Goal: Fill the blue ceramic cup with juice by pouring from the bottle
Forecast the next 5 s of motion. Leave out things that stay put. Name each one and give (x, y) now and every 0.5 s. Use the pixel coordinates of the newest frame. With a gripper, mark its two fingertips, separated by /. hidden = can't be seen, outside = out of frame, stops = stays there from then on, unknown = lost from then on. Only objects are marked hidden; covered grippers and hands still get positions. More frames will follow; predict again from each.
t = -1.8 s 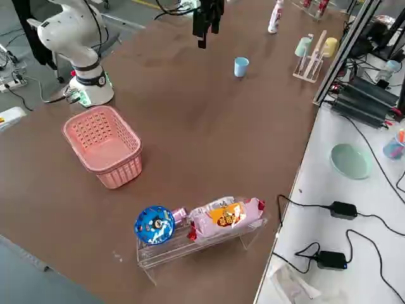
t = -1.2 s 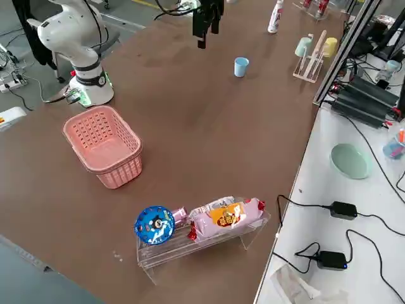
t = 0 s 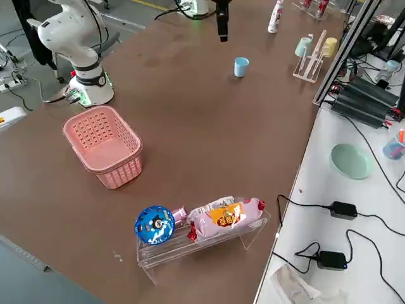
left gripper: (224, 41)/(223, 28) (243, 61)/(238, 45) (253, 73)/(245, 56) (251, 73)/(241, 57) (249, 73)/(237, 58) (248, 71)/(235, 60) stops
right gripper: outside outside outside outside (276, 11)/(290, 16) (271, 13)/(286, 19) (270, 14)/(285, 20) (271, 15)/(284, 20) (271, 16)/(283, 20) (274, 14)/(285, 19) (275, 18)/(286, 23)

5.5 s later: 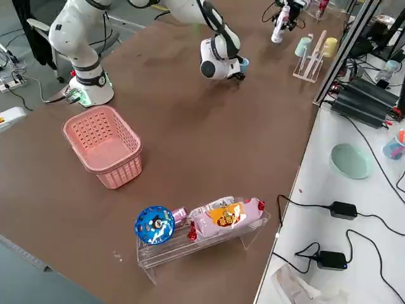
white and pink juice bottle: (280, 25) (280, 25) (277, 28) (271, 34) (267, 35) (262, 36) (259, 36) (257, 36) stops
right gripper: (275, 23)/(286, 28) (275, 23)/(286, 27) (271, 26)/(283, 30) (265, 32)/(278, 35) (261, 33)/(273, 37) (256, 34)/(269, 38) (253, 35)/(266, 38) (251, 35)/(264, 38) stops

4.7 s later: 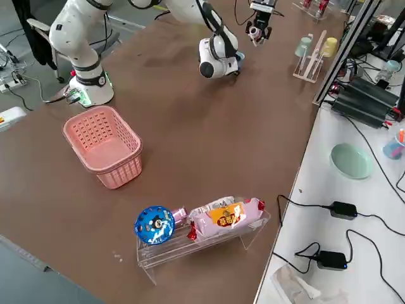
right gripper: (249, 34)/(262, 38) (248, 35)/(261, 39) (247, 35)/(259, 40) (245, 36)/(258, 41) (245, 36)/(257, 42) (245, 36)/(257, 42) stops

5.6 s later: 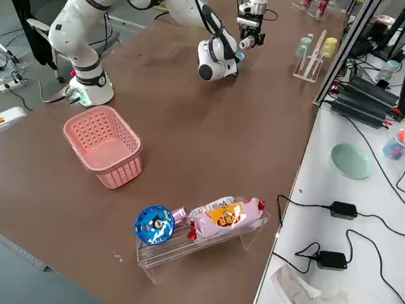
white and pink juice bottle: (249, 41) (249, 41) (250, 41) (250, 41) (250, 41) (249, 42) (248, 42) (249, 41) (250, 41) (251, 40) (260, 34)
right gripper: (245, 37)/(254, 45) (245, 37)/(254, 45) (246, 37)/(255, 45) (246, 37)/(255, 45) (245, 37)/(255, 45) (245, 37)/(254, 45) (244, 37)/(254, 45) (245, 37)/(255, 44) (245, 37)/(256, 44) (246, 37)/(257, 43) (254, 32)/(266, 37)

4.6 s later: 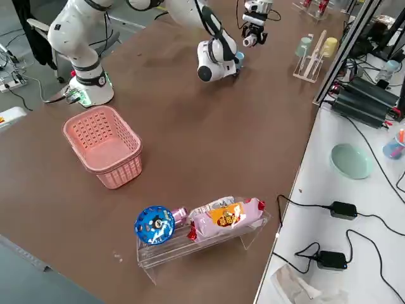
white and pink juice bottle: (251, 40) (262, 33) (271, 25) (275, 14) (274, 9) (274, 9) (276, 18) (278, 27) (278, 27) (275, 22) (273, 17)
left gripper: (242, 65)/(230, 58) (243, 66)/(229, 58) (243, 67)/(228, 58) (246, 69)/(232, 57) (254, 74)/(241, 60) (256, 77)/(248, 61) (252, 78)/(251, 61) (247, 78)/(253, 61) (238, 69)/(249, 54) (226, 54)/(240, 40) (214, 40)/(230, 27)
right gripper: (246, 37)/(257, 43) (256, 31)/(268, 36) (265, 24)/(278, 28) (268, 11)/(282, 16) (267, 6)/(280, 9) (268, 6)/(280, 9) (270, 15)/(282, 19) (272, 24)/(284, 28) (272, 25)/(284, 29) (270, 20)/(282, 24) (268, 15)/(279, 19)

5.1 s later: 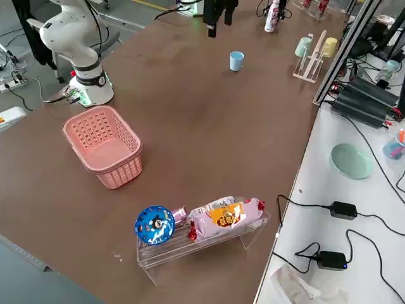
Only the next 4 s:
left gripper: (212, 37)/(228, 25) (209, 39)/(226, 26) (206, 40)/(223, 28) (205, 41)/(222, 29) (204, 41)/(221, 29) (204, 41)/(221, 28) (204, 41)/(221, 28) stops

